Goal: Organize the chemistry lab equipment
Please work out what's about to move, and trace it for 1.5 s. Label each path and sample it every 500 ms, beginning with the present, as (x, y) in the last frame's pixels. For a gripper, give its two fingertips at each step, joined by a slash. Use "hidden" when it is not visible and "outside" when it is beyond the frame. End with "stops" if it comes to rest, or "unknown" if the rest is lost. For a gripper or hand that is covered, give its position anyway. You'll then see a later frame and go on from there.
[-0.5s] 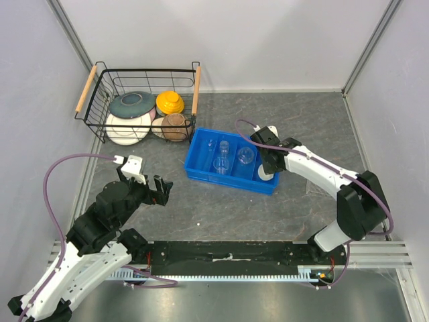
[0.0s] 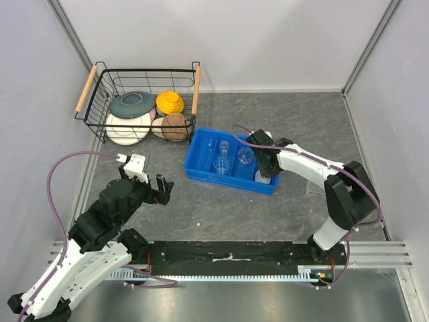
robot's right gripper: (271, 176)/(271, 176) (267, 175)/(271, 174) (265, 158)/(274, 156) (251, 140)/(275, 136)

